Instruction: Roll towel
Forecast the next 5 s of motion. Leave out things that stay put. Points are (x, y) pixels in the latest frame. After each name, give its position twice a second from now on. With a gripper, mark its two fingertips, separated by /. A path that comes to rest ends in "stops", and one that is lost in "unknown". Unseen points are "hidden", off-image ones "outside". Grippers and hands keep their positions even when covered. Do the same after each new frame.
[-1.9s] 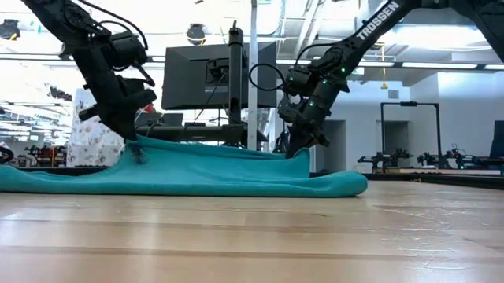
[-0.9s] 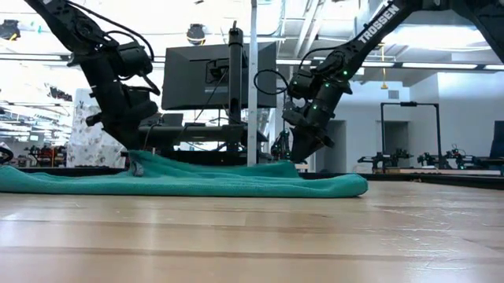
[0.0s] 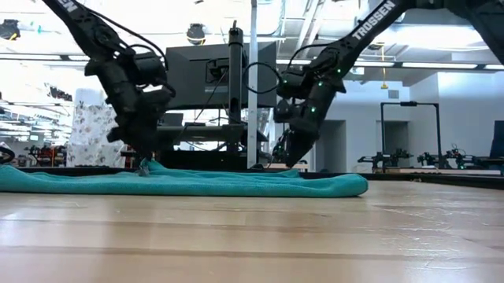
robot's left gripper: (152, 157)/(157, 152) (158, 163)/(163, 159) (178, 160)/(183, 155) (177, 169)/(183, 164) (182, 162)/(188, 157) (148, 141)/(152, 139) (147, 155)/(152, 155) (155, 162)/(159, 161) (145, 163)/(149, 163) (127, 160)/(132, 161) (144, 163)/(150, 162)
robot's right gripper: (287, 166)/(288, 167) (283, 175)/(282, 174) (270, 169)/(272, 168) (276, 175)/(278, 173) (274, 150)/(279, 151) (273, 147)/(273, 158) (254, 158)/(256, 167) (249, 156)/(252, 165) stops

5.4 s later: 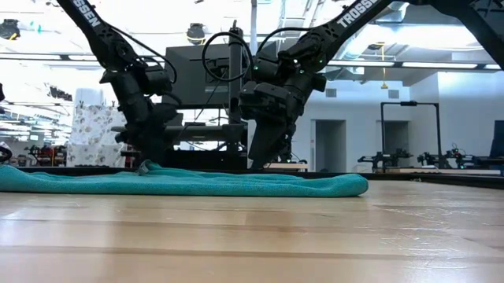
robot's left gripper: (155, 160)/(160, 159) (144, 178)/(149, 177) (144, 150)/(149, 151) (142, 128)/(144, 123) (79, 155)/(82, 148) (36, 194)/(34, 189) (54, 172)/(52, 165) (51, 190)/(50, 187) (48, 188)/(45, 185) (100, 160)/(95, 155) (67, 109)/(35, 95)
robot's right gripper: (250, 156)/(253, 166) (250, 157)/(253, 166) (250, 157)/(253, 166) (278, 132)/(278, 140) (285, 162)/(284, 167) (311, 194)/(310, 195) (277, 149)/(278, 153) (289, 185)/(291, 185) (298, 177)/(299, 177) (262, 108)/(263, 112) (346, 35)/(325, 59)

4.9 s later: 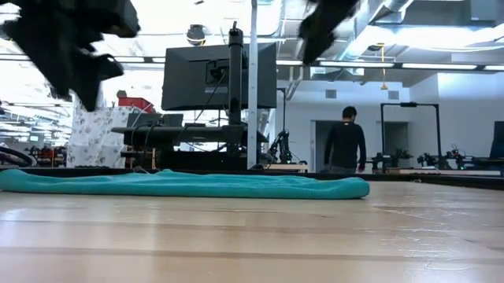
teal towel: (184, 185) (184, 185) (184, 185) (184, 185) (184, 185) (184, 185) (185, 185) (196, 183) (209, 183) (206, 189) (206, 190)
robot's left gripper: (90, 109)/(67, 96) (11, 157)/outside (48, 177)/(16, 197) (62, 180)/(38, 200) (63, 182)/(42, 203) (66, 185)/(43, 206) (54, 196)/(43, 205) (23, 198)/(23, 198) (5, 163)/(5, 163) (12, 161)/(12, 161) (9, 167)/(9, 167)
robot's right gripper: (317, 42)/(306, 64) (354, 105)/(334, 100) (350, 153)/(336, 140) (336, 209)/(321, 184) (330, 208)/(318, 185) (337, 211)/(324, 190) (337, 211)/(328, 198) (364, 202)/(364, 202) (387, 191)/(383, 192) (443, 165)/(412, 178) (433, 208)/(400, 198)

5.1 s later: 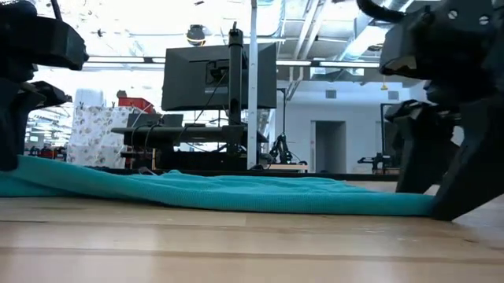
teal towel: (206, 190) (205, 190) (207, 191) (209, 191) (218, 182) (242, 160) (241, 171) (235, 182) (231, 188) (228, 192) (228, 196)
robot's left gripper: (9, 168)/(9, 168) (9, 167)/(9, 167) (9, 167)/(9, 167) (1, 168)/(1, 168) outside outside outside outside (26, 164)/(26, 164) (43, 165)/(34, 162) (11, 146)/outside
robot's right gripper: (425, 216)/(395, 203) (410, 208)/(381, 191) (407, 182)/(377, 171) (386, 223)/(366, 206) (454, 205)/(453, 205) outside (446, 150)/(446, 150) (400, 171)/(400, 171) (403, 184)/(403, 184) (375, 160)/(375, 175) (344, 105)/(339, 131)

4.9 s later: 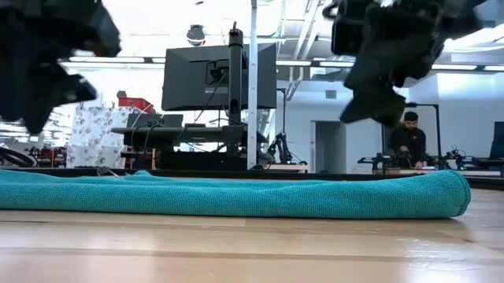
teal towel: (227, 196) (232, 196) (237, 197) (243, 197) (243, 197) (243, 197) (243, 197) (243, 197) (244, 198) (244, 191) (238, 172)
robot's left gripper: (31, 132)/(11, 122) (18, 172)/outside (34, 177)/(19, 174) (86, 138)/(75, 130) (61, 96)/(23, 81) outside (26, 183)/outside (44, 188)/(9, 210) (31, 203)/(26, 206) outside outside
robot's right gripper: (345, 88)/(342, 119) (337, 177)/(335, 187) (360, 187)/(350, 192) (325, 45)/(321, 69) (419, 74)/(385, 81) (438, 204)/(402, 175) (411, 209)/(385, 182) (404, 227)/(381, 198) (409, 233)/(403, 226) (479, 216)/(479, 215) outside

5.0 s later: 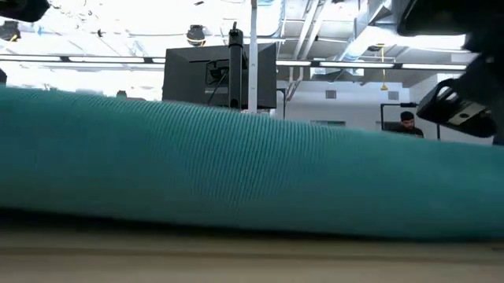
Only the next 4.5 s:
teal towel: (238, 172) (242, 179) (242, 184) (235, 188) (228, 193) (228, 193) (237, 195) (244, 197) (247, 197) (250, 197)
robot's left gripper: outside outside outside outside outside (49, 125)/(35, 114) (29, 192)/(17, 189) (55, 120)/(40, 107) (96, 37)/(76, 18) outside
robot's right gripper: outside (440, 151)/(440, 151) (408, 187)/(408, 187) (386, 183)/(385, 186) (367, 154)/(365, 170) (296, 95)/(294, 117) (288, 200)/(286, 208) (286, 90)/(281, 106) outside/(350, 16) (498, 91)/(436, 106)

